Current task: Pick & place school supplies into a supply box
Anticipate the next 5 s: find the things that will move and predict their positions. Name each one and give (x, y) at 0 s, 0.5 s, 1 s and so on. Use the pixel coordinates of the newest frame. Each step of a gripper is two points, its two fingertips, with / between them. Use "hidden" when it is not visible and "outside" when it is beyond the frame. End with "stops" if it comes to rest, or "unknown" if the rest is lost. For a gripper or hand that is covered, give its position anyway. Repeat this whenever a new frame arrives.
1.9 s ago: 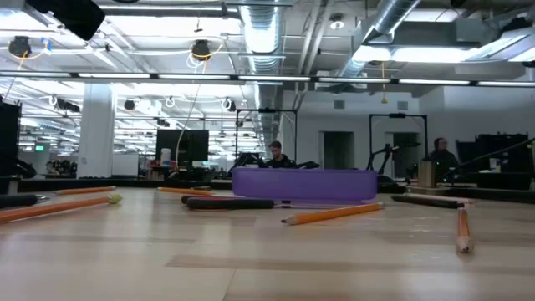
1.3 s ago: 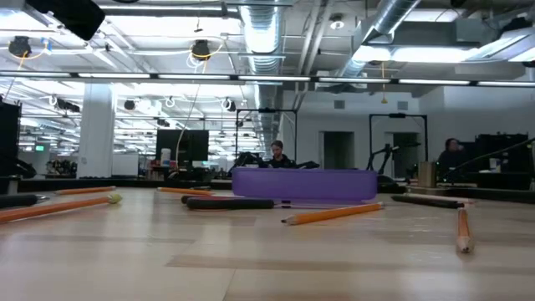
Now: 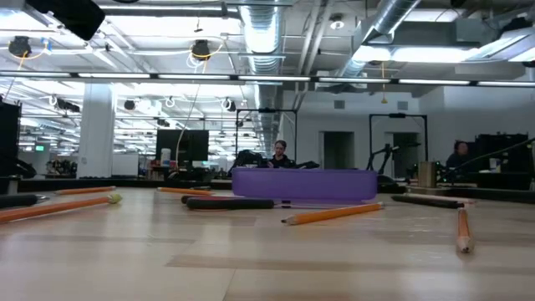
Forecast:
robot's left gripper: (102, 22)/(102, 22) (107, 26)/(107, 26) (112, 24)/(112, 24) (125, 4)/(125, 4) (152, 27)/(152, 27) (162, 37)/(161, 35) (162, 46)/(161, 44) (156, 49)/(155, 46) (154, 53)/(152, 51) (162, 76)/(159, 70) (161, 74)/(158, 66)
robot's right gripper: outside outside outside outside (388, 50)/(388, 50) (400, 111)/(402, 111) (409, 134)/(418, 133) (423, 161)/(434, 158) (428, 165)/(438, 162) (423, 164)/(434, 161) (427, 171)/(438, 169)

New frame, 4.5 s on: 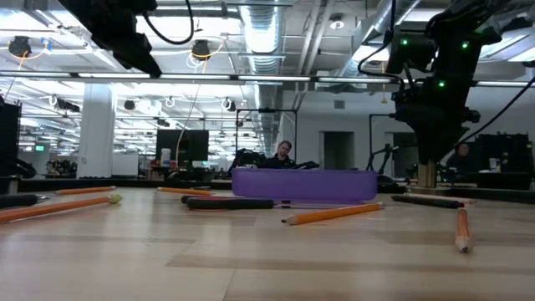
pale pink pencil: (438, 197) (438, 197) (437, 197) (436, 197) (431, 197) (428, 197) (428, 197) (432, 195) (425, 187) (398, 158) (363, 138)
robot's left gripper: (162, 76)/(159, 70) (161, 74)/(158, 66) (160, 71)/(157, 63) stops
robot's right gripper: (423, 164)/(434, 161) (427, 171)/(438, 169) (428, 190)/(441, 189) (429, 206)/(441, 203) (431, 206)/(437, 205) (433, 205)/(435, 205) (432, 204)/(432, 204) (433, 195)/(433, 195) (429, 194)/(429, 194) (393, 156)/(394, 156) (348, 130)/(348, 130)

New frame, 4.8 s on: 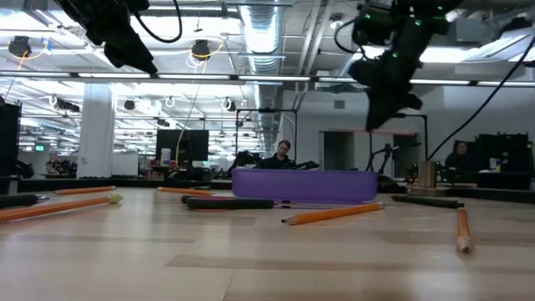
pale pink pencil: (373, 131) (349, 149) (326, 166) hidden hidden hidden hidden hidden hidden hidden hidden
robot's left gripper: (157, 72)/(153, 62) (157, 71)/(152, 61) (156, 71)/(152, 60) (156, 71)/(152, 60) (156, 71)/(152, 60) (156, 71)/(152, 60) (153, 74)/(148, 64) (149, 73)/(145, 62) (142, 77)/(137, 64) (146, 72)/(141, 59) (146, 72)/(140, 58)
robot's right gripper: (368, 131)/(368, 131) (324, 138)/(324, 138) (318, 172)/(318, 172) (312, 170)/(312, 170) (311, 169)/(313, 170) (315, 170)/(316, 171) (333, 159)/(335, 160) (365, 123)/(367, 123) (422, 132)/(425, 133) (417, 174)/(424, 173) (408, 198)/(418, 195)

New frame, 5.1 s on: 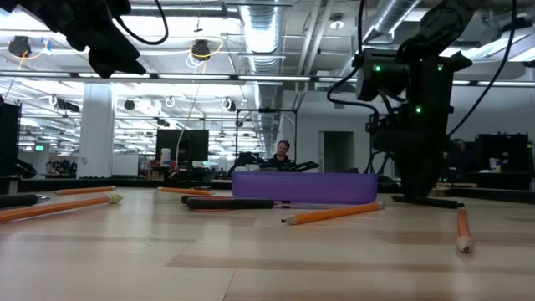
black pen: (427, 201) (427, 201) (416, 186) (404, 170) (393, 154) (331, 139) (309, 170) hidden hidden hidden hidden
robot's left gripper: (145, 72)/(139, 58) (145, 72)/(139, 57) (145, 71)/(139, 57) (145, 71)/(139, 57) (145, 71)/(139, 57) (145, 71)/(139, 57) (145, 71)/(139, 57) (145, 71)/(139, 57) (160, 69)/(161, 56) (182, 125)/(192, 121) (206, 163)/(218, 160)
robot's right gripper: (411, 202)/(421, 199) (416, 210)/(422, 207) (416, 203)/(417, 202) (413, 190)/(414, 190) (379, 155)/(380, 155) (321, 141)/(321, 141) (302, 173)/(302, 173) (303, 178)/(306, 179) (307, 162)/(312, 163) (319, 93)/(323, 95) (350, 81)/(354, 83)

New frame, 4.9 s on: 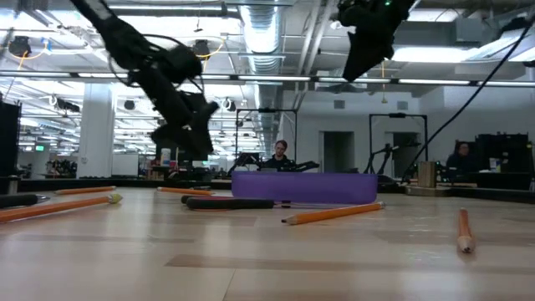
gray and black pen: (199, 188) (199, 188) (199, 188) (199, 188) (201, 188) (202, 182) (212, 160) (242, 155) (272, 149) hidden hidden
orange pencil: (186, 191) (186, 191) (186, 191) (185, 191) (183, 191) (173, 192) (135, 192) (127, 193) (120, 193) stops
robot's left gripper: (202, 156)/(213, 153) (201, 181)/(213, 182) (197, 185)/(209, 186) (197, 196)/(207, 199) (202, 198)/(202, 198) (202, 187)/(203, 187) (223, 157)/(224, 157) (266, 119)/(266, 119) (275, 146)/(275, 146) (299, 173)/(298, 174) (302, 177)/(300, 180)
robot's right gripper: (345, 79)/(349, 82) (359, 86)/(363, 88) (359, 86)/(362, 88) (358, 83)/(362, 86) (358, 83)/(362, 86) (359, 84)/(363, 86) (360, 85)/(364, 87) (368, 88)/(371, 90) (372, 90)/(375, 92) (376, 91)/(378, 93) (377, 92)/(379, 93)

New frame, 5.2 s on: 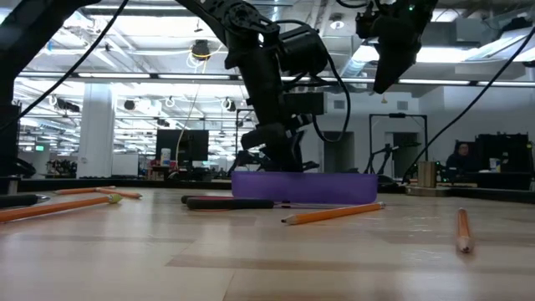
robot's left gripper: (302, 176)/(299, 180) (295, 124)/(293, 123) (248, 34)/(245, 24) (173, 28)/(167, 15) (147, 40)/(138, 27) (137, 33)/(124, 19) (136, 32)/(122, 18) stops
robot's right gripper: (377, 92)/(379, 93) (381, 93)/(384, 94) (392, 87)/(392, 89) (413, 84)/(410, 89) (473, 107)/(472, 114) outside outside outside outside outside (508, 151)/(509, 151)

